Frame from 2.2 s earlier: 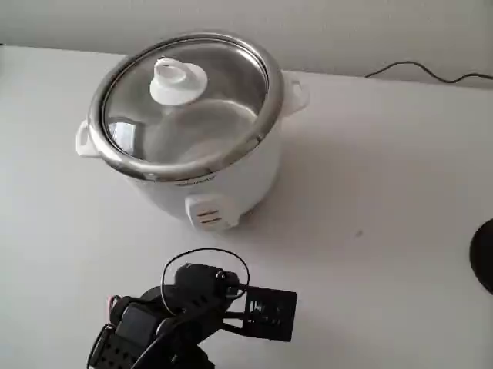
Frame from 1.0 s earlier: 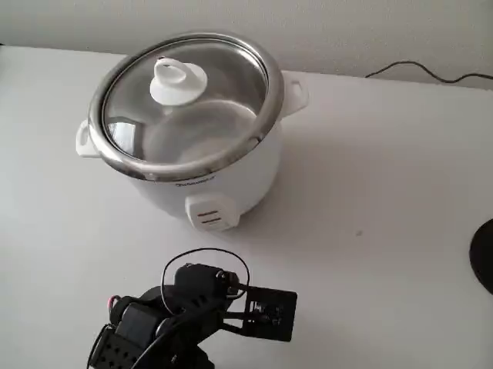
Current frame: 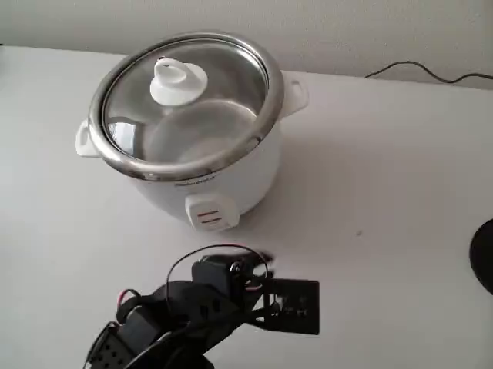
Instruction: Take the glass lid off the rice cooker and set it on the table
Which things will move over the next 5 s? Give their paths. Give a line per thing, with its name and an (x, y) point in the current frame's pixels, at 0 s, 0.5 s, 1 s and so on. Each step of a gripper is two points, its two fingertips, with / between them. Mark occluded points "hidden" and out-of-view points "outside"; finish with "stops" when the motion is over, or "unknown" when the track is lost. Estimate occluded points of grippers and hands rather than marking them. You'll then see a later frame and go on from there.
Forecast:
glass lid with white knob: (185, 100) (185, 100) (185, 100) (185, 100) (185, 100) (175, 85) (186, 88) (257, 150) (329, 211) (357, 233) (355, 227)
gripper: (285, 260)/(276, 256) (227, 142)/(190, 129) (173, 72)/(126, 68) (184, 58)/(137, 56) (192, 38)/(163, 35) (188, 23)/(188, 23) outside (396, 86)/(396, 86) (407, 180)/(407, 180) (367, 183)/(367, 183) (370, 209)/(350, 196)

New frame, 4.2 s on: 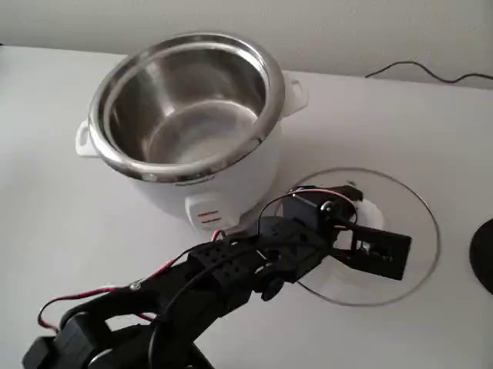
glass lid with white knob: (357, 236) (356, 231) (355, 225) stops
gripper: (379, 182)/(379, 182) (372, 194)/(358, 186) (377, 203)/(355, 189) (292, 159)/(289, 157) (248, 243)/(248, 243) (243, 271)/(243, 271) stops

